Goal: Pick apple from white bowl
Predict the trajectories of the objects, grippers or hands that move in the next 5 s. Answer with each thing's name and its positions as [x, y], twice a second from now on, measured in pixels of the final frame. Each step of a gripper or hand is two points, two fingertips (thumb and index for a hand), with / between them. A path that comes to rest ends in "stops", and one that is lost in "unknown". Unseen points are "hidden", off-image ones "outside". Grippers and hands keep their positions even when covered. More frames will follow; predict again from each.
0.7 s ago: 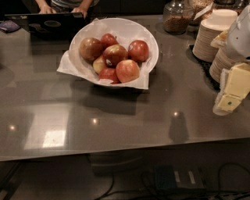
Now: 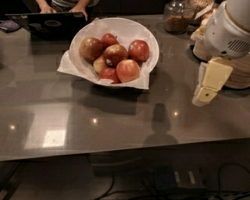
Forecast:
robot gripper: [198, 103]/[192, 38] [189, 98]/[183, 35] [179, 92]/[174, 31] [167, 88]/[165, 29] [148, 80]/[153, 27] [130, 69]/[140, 25] [121, 62]/[132, 27] [114, 61]/[127, 30] [110, 67]/[124, 35] [108, 71]/[121, 39] [105, 71]/[118, 41]
hand on the left: [56, 13]/[52, 16] [57, 13]/[53, 16] [58, 13]/[54, 16] [61, 13]/[56, 16] [59, 13]/[54, 16] [57, 13]/[53, 16] [55, 13]/[51, 16] [52, 13]/[48, 16] [54, 13]/[49, 16] [57, 13]/[53, 16] [62, 13]/[58, 16]

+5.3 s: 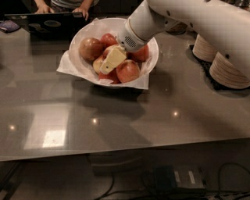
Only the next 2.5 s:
red apple with sticker: [116, 56] [116, 56] [115, 56] [115, 56] [116, 52] [121, 40]
robot gripper: [104, 71]/[116, 41] [105, 68]/[115, 43] [107, 64]/[112, 47] [107, 64]/[112, 47] [108, 61]/[114, 43] [114, 48]/[119, 31]
hand on the left: [54, 12]/[47, 15] [54, 10]/[49, 12] [62, 1]/[61, 5] [52, 9]/[49, 12] [51, 13]/[46, 15] [51, 13]/[46, 16]
hand on the right: [72, 12]/[77, 14] [70, 12]/[74, 13] outside [74, 9]/[77, 11] [78, 12]/[82, 16] [78, 12]/[82, 16]

